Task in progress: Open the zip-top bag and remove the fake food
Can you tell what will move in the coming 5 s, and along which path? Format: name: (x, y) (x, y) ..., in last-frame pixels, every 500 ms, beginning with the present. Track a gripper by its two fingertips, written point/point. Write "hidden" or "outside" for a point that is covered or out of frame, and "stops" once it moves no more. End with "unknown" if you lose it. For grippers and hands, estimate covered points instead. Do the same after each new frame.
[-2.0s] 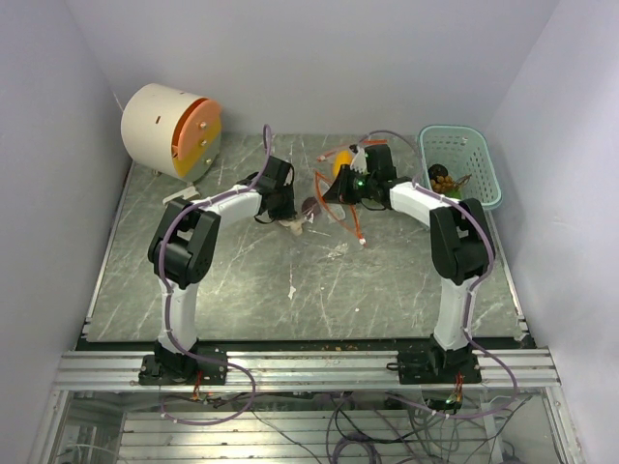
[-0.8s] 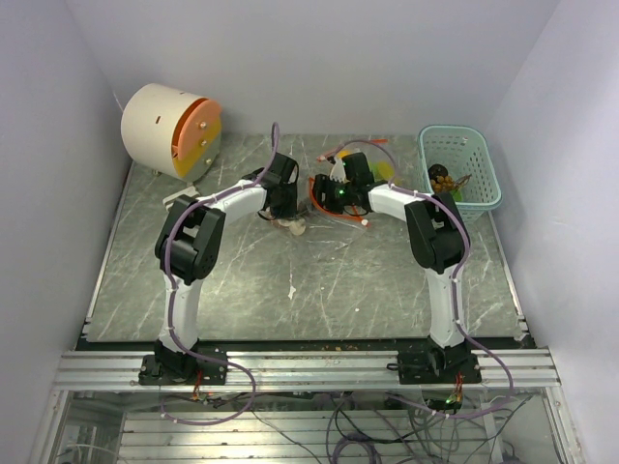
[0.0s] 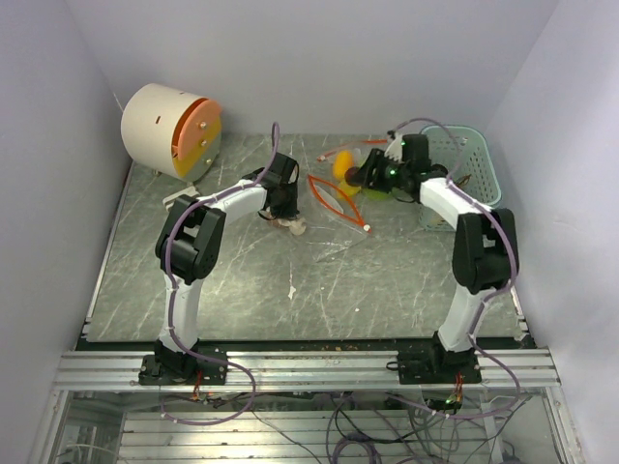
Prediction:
dark purple round fruit: (353, 176) (417, 153) (437, 179) (437, 181) hidden hidden hidden hidden hidden hidden hidden
robot's left gripper: (296, 219)/(297, 219) (296, 219)/(297, 219) (294, 209)/(310, 208) (266, 201)/(287, 196) (268, 221)/(277, 219) (273, 221)/(273, 221) (272, 202)/(273, 202) (263, 221)/(280, 217) (269, 227)/(275, 225) (271, 227)/(271, 227) (264, 218)/(276, 214)
robot's right gripper: (351, 181)/(360, 184) (424, 149)/(432, 156) (442, 155)/(462, 171) (384, 155)/(407, 161) (352, 169)/(374, 172) (351, 171)/(373, 174) (349, 172)/(371, 175) (348, 173)/(370, 176) stops

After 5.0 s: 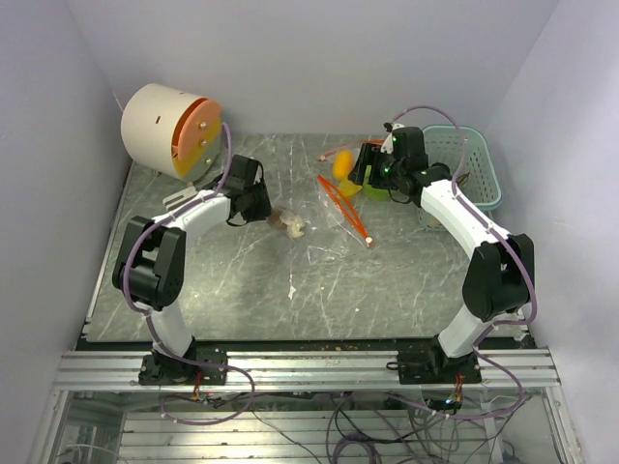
clear zip-top bag with orange zipper: (315, 219) (319, 219) (322, 219) (321, 221) (321, 226) (322, 230) (323, 233) (323, 233) (322, 236) (320, 239) (318, 246)
cream fake mushroom: (294, 226) (298, 225) (302, 224) (298, 226) (322, 235) (328, 241) (330, 245) (330, 246) (328, 250) (327, 256) (324, 263)
brown round fake food: (278, 218) (282, 216) (287, 213) (290, 206) (307, 213) (309, 221) (313, 226) (314, 227) (314, 229) (313, 231) (314, 237)
robot's left gripper: (264, 218)/(276, 214) (263, 229)/(282, 223) (283, 226)/(284, 226) (282, 212)/(283, 212) (282, 208)/(283, 208) (281, 217)/(281, 217) (281, 221)/(281, 221) (281, 222)/(282, 222) stops
robot's right gripper: (349, 177)/(370, 180) (350, 178)/(370, 181) (350, 183)/(370, 186) (350, 187)/(361, 189) (348, 202)/(350, 202) (345, 212)/(350, 213) (331, 230)/(334, 230) (367, 207)/(369, 208) (348, 227)/(348, 227) (322, 240)/(336, 238) (323, 254)/(337, 250)

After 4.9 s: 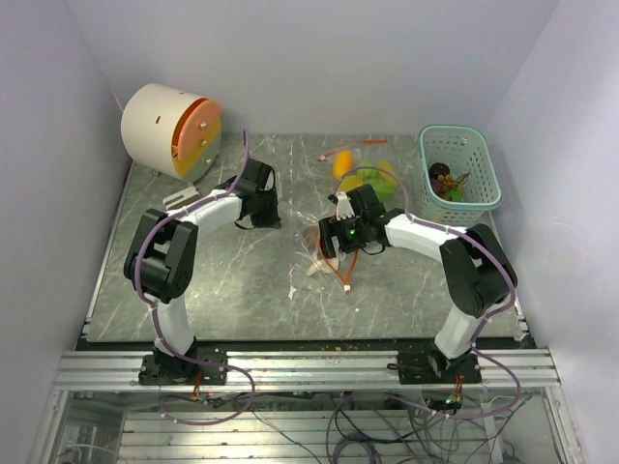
clear zip-top bag with orange zipper: (318, 246) (317, 246) (317, 246) (313, 250) (315, 246) (318, 240) (324, 222) (327, 220) (331, 215) (339, 212) (339, 221)
cream fake mushroom: (324, 263) (326, 261) (320, 265) (311, 271) (317, 263) (326, 253) (319, 243) (320, 240) (330, 236) (339, 231) (339, 242)
brown round fake food: (314, 237) (315, 237) (315, 238) (313, 243) (315, 237) (318, 230) (321, 213) (331, 211) (341, 208) (348, 206) (347, 218)
robot's left gripper: (281, 226)/(281, 226) (281, 227)/(281, 226) (281, 227)/(281, 227) (281, 228)/(281, 228) (281, 229)/(281, 229) (290, 230)/(290, 230) (301, 206)/(301, 206) (301, 211)/(301, 211) (303, 215)/(303, 215) (303, 218)/(304, 218) (305, 222)/(305, 222)
robot's right gripper: (319, 256)/(337, 250) (345, 243)/(345, 243) (326, 249)/(326, 249) (316, 257)/(317, 258) (316, 242)/(329, 240) (311, 230)/(328, 226) (323, 225)/(338, 227) (321, 224)/(335, 227) (327, 216)/(347, 222) (346, 217)/(348, 218) (347, 230)/(356, 233)

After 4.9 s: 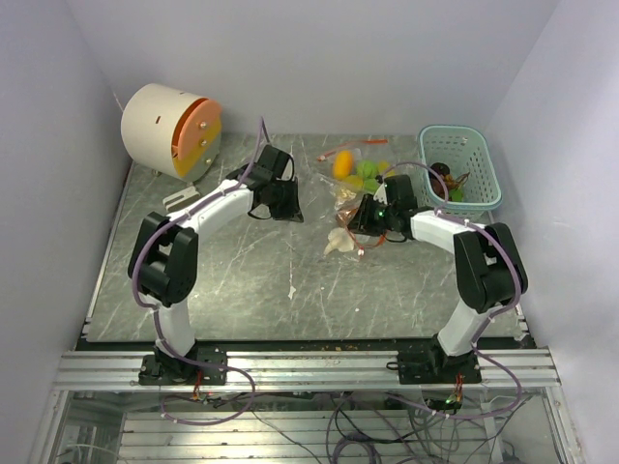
clear zip-top bag with orange zipper: (339, 218) (339, 229) (338, 231) (338, 234) (337, 234) (337, 235) (338, 235) (337, 237) stops
cream fake mushroom: (339, 241) (338, 246) (338, 246) (338, 247) (330, 250) (332, 251) (343, 245) (373, 222) (404, 183) (445, 174) hidden
brown round fake food: (348, 217) (343, 224) (343, 225) (341, 226) (336, 227) stops
robot's left gripper: (304, 221)/(304, 221) (308, 227)/(308, 227) (307, 232)/(308, 232) (307, 241)/(307, 241) (316, 254)/(317, 254) (321, 258)/(321, 258) (322, 258)/(323, 258) (318, 254)/(318, 254) (314, 252)/(315, 252) (313, 250)/(314, 250) (329, 229)/(330, 229)
robot's right gripper: (347, 228)/(352, 230) (355, 242)/(359, 242) (361, 238)/(362, 238) (354, 248)/(354, 248) (342, 243)/(351, 246) (336, 244)/(339, 245) (353, 235)/(353, 235) (385, 216)/(385, 216) (420, 176)/(420, 176) (457, 164)/(475, 180) (408, 176)/(411, 178)

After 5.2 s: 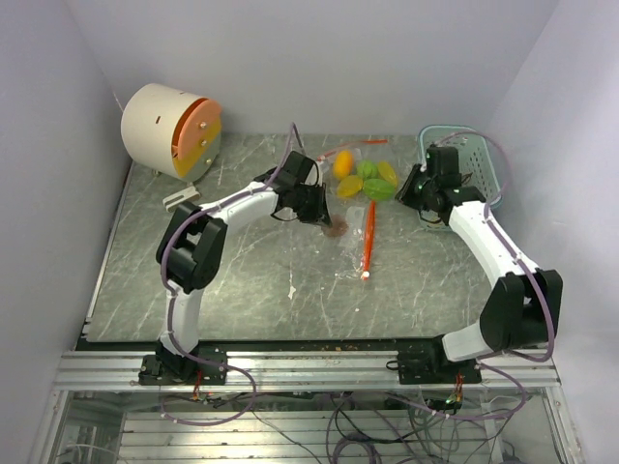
clear zip-top bag with orange zipper: (333, 239) (331, 239) (330, 238) (333, 234) (340, 233) (342, 235) (341, 237) (330, 236) (305, 226) (284, 219) (276, 219)
brown round fake food: (335, 226) (335, 226) (335, 226) (341, 224) (344, 222) (360, 208) (399, 177) (438, 167) (451, 175) hidden hidden
robot's left gripper: (331, 226)/(332, 226) (324, 226)/(324, 226) (321, 229)/(321, 229) (335, 234)/(335, 235) (338, 237)/(338, 238) (335, 237)/(336, 237) (329, 237)/(330, 237) (313, 240)/(314, 240) (286, 226)/(286, 225) (255, 188)/(255, 188) (259, 189)/(275, 182)
robot's right gripper: (396, 197)/(398, 198) (374, 233)/(375, 234) (359, 229)/(361, 230) (344, 222)/(358, 227) (346, 218)/(348, 219) (356, 214)/(357, 214) (407, 168)/(408, 169) (450, 164)/(451, 165) (452, 166)/(466, 180) (434, 158)/(451, 169) (374, 155)/(400, 157)

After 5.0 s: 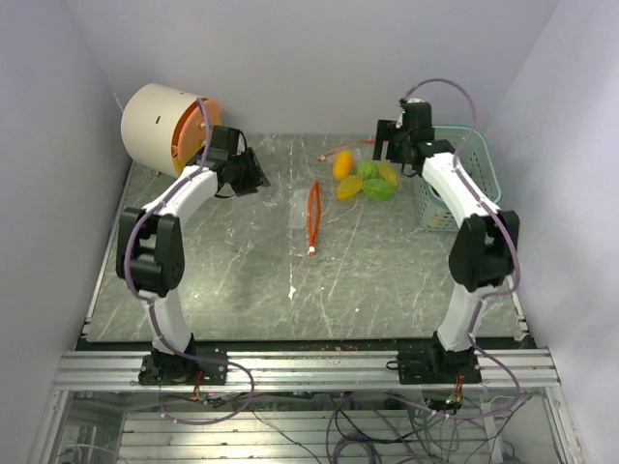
clear zip-top bag with orange zipper: (276, 219) (276, 219) (276, 219) (276, 219) (274, 220) (271, 220) (271, 220) (271, 220) (271, 220) (267, 223) (244, 237)
clear zip-top bag of yellow and green fruit: (361, 170) (362, 171) (367, 175) (367, 177) (364, 184) (360, 193) (360, 193) (360, 194) (359, 193) (348, 196) (314, 215)
orange fake mango: (342, 164) (343, 165) (347, 166) (347, 164) (347, 170) (346, 177) (346, 177) (346, 177) (347, 176) (340, 181) (317, 199)
yellow fake starfruit: (349, 187) (348, 187) (341, 190) (339, 188) (334, 191) (326, 195) (326, 195) (326, 195) (324, 189) (316, 187) (283, 196)
round green fake fruit: (367, 170) (367, 171) (367, 174) (367, 176) (363, 183) (357, 194) (357, 194) hidden hidden (338, 195) (302, 209)
green fake starfruit: (378, 189) (378, 189) hidden (367, 195) (356, 204) (341, 217) (340, 217) (341, 216) (336, 201) (335, 191) (306, 208)
yellow oval fake fruit: (387, 173) hidden hidden (389, 188) (383, 197) (374, 211) (374, 211) (374, 211) (367, 210) (350, 208) (312, 228)
robot's left gripper: (258, 191)/(272, 184) (280, 213)/(302, 209) (280, 218)/(300, 215) (280, 220)/(301, 217) (279, 223)/(299, 221) (280, 226)/(300, 224) (279, 226)/(299, 224) (277, 230)/(297, 228) (276, 230)/(296, 228) (276, 230)/(296, 228) (253, 228)/(275, 223)
robot's right gripper: (376, 153)/(402, 155) (362, 179)/(386, 181) (352, 209)/(372, 210) (364, 168)/(381, 170) (365, 200)/(370, 201) (339, 201)/(345, 201) (363, 193)/(372, 194) (334, 219)/(350, 216) (341, 213)/(341, 213) (335, 182)/(335, 182) (290, 195)/(291, 195)

